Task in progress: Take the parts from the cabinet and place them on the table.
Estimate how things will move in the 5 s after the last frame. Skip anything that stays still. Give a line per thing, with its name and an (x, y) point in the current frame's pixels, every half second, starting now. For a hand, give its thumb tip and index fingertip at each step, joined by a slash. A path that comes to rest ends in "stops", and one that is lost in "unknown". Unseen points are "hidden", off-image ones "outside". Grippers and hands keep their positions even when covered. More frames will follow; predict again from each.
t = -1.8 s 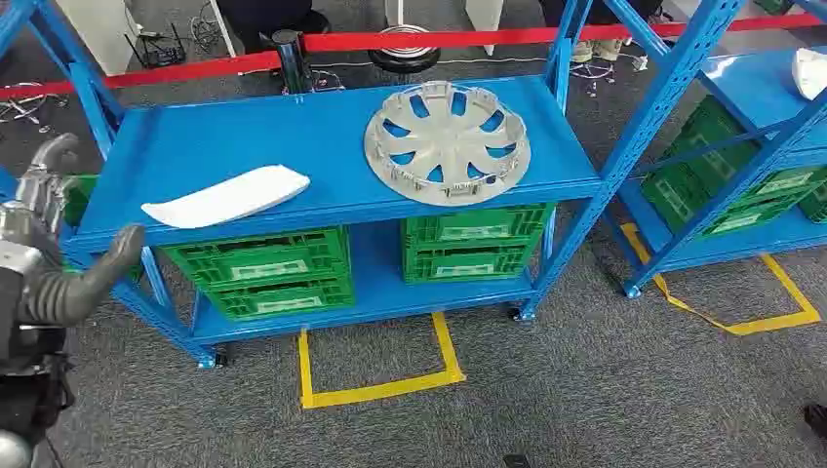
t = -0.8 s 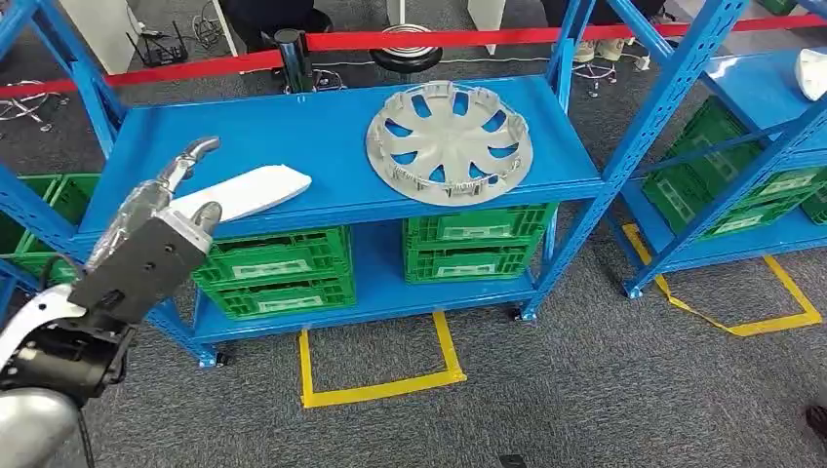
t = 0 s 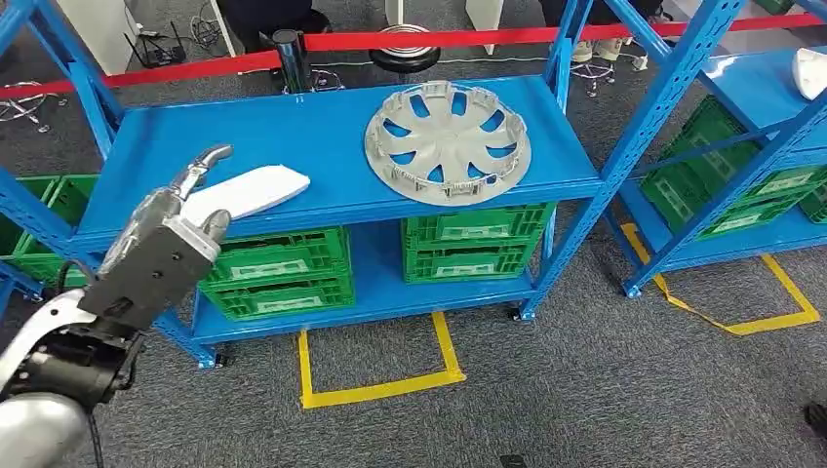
white side mirror cover: (229, 197) (230, 199) (223, 204) (189, 242) (195, 283) (213, 314) (228, 324) stops
left robot hand: (222, 215)/(230, 149) (224, 213)/(232, 148) (226, 212)/(233, 147) (210, 224)/(219, 161) (212, 224)/(222, 157) (221, 223)/(231, 154) (227, 224)/(237, 159) (232, 246)/(239, 179) (240, 301)/(242, 234) (237, 333)/(230, 253) (231, 332)/(222, 239)

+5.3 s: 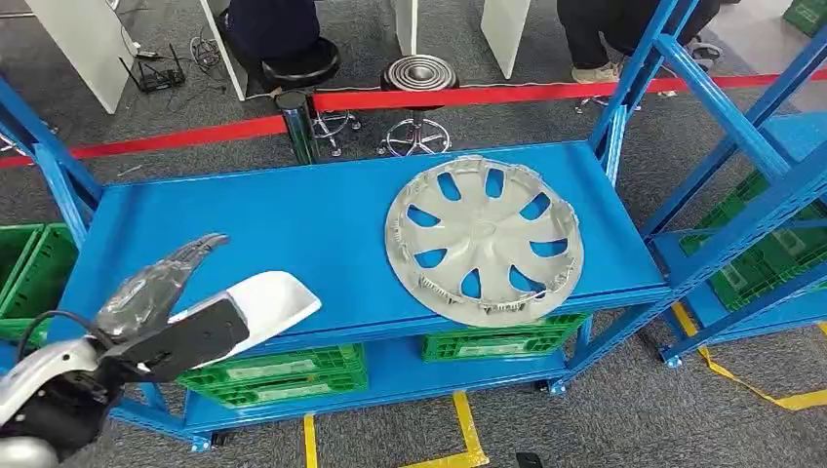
white side mirror cover: (227, 325) (227, 325) (227, 325) (226, 324) (222, 321) (221, 321) (221, 320) (220, 315) (219, 309) (213, 299) (221, 293)
left robot hand: (233, 331)/(227, 238) (253, 351)/(250, 260) (269, 349)/(264, 269) (275, 347)/(269, 271) (275, 355)/(271, 283) (273, 358)/(271, 286) (272, 356)/(271, 286) (267, 342)/(265, 286) (262, 328)/(260, 284) (262, 314)/(257, 273) (267, 309)/(264, 270)

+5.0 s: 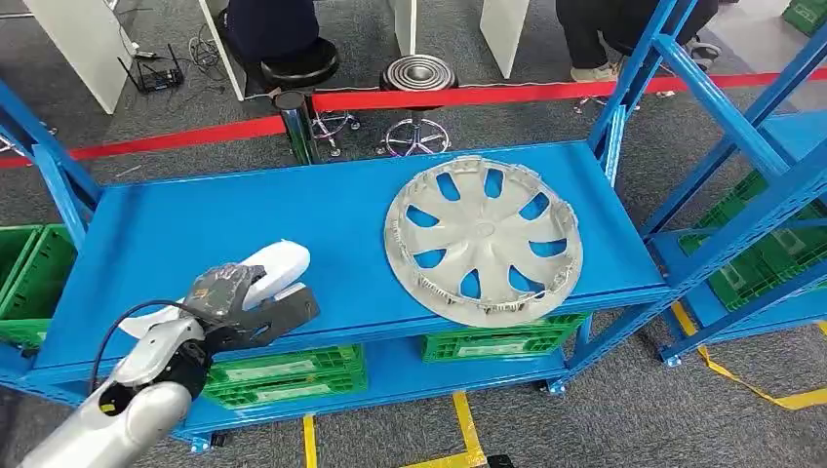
white side mirror cover: (221, 293) (240, 289) (238, 234) (184, 204) (173, 201) (162, 198) (153, 200) (146, 206) (160, 224) (162, 235) (193, 234)
left robot hand: (267, 309)/(264, 270) (278, 290)/(254, 261) (258, 258)/(206, 234) (207, 249)/(142, 229) (195, 255)/(128, 232) (183, 260)/(114, 235) (175, 266)/(104, 240) (171, 271)/(97, 246) (191, 274)/(121, 252) (187, 290)/(117, 266) (213, 291)/(146, 268)

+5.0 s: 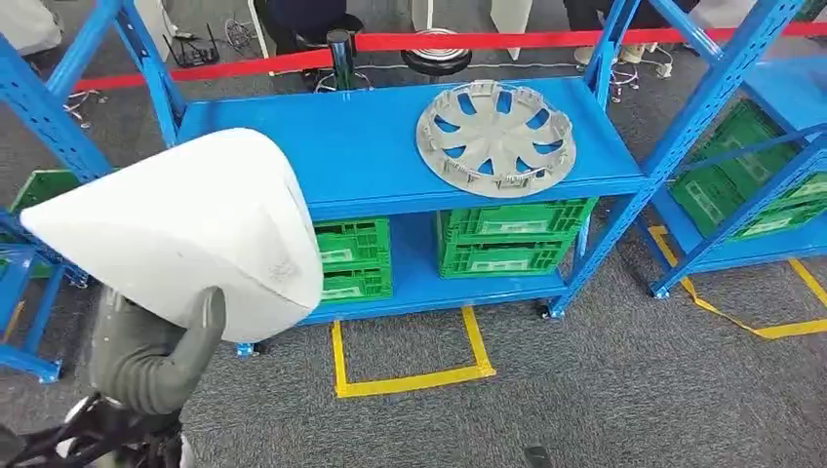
white side mirror cover: (193, 234) (193, 241) (195, 242) (187, 250) (189, 253) (191, 257) (190, 263) (191, 269) (203, 267) (195, 268) (203, 271)
left robot hand: (213, 291)/(146, 268) (216, 298)/(148, 274) (217, 297)/(151, 274) (209, 305)/(143, 282) (211, 309)/(145, 285) (213, 312)/(147, 289) (213, 319)/(147, 295) (214, 324)/(148, 301) (224, 320)/(161, 297) (216, 322)/(152, 300) (220, 318)/(160, 298)

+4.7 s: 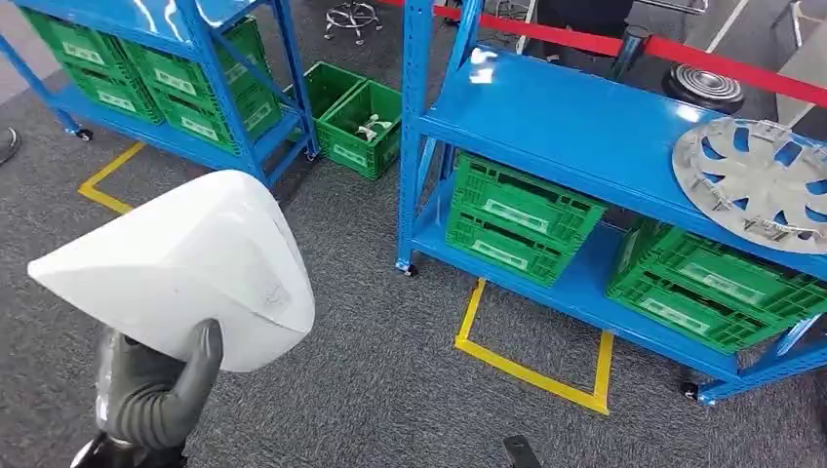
white side mirror cover: (189, 269) (212, 273) (194, 282) (183, 283) (182, 278) (183, 270) stops
left robot hand: (211, 323)/(146, 301) (226, 314)/(169, 296) (209, 323)/(150, 306) (201, 329)/(139, 311) (202, 329)/(138, 309) (200, 318)/(138, 300) (196, 316)/(132, 300) (205, 318)/(140, 299) stops

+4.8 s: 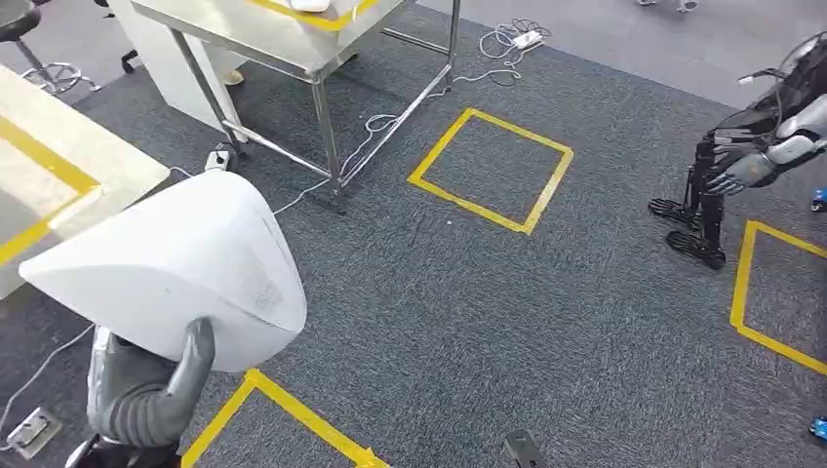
white side mirror cover: (181, 269) (185, 267) (185, 266) (175, 270) (184, 267) (172, 272) (185, 266) (164, 265) (182, 264) (191, 265) (202, 265)
left robot hand: (202, 322)/(137, 301) (204, 318)/(141, 298) (204, 317)/(141, 297) (196, 320)/(130, 300) (204, 315)/(140, 295) (193, 321)/(128, 301) (204, 315)/(141, 295) (184, 317)/(119, 297) (203, 313)/(138, 293) (210, 306)/(148, 287) (221, 292)/(165, 266)

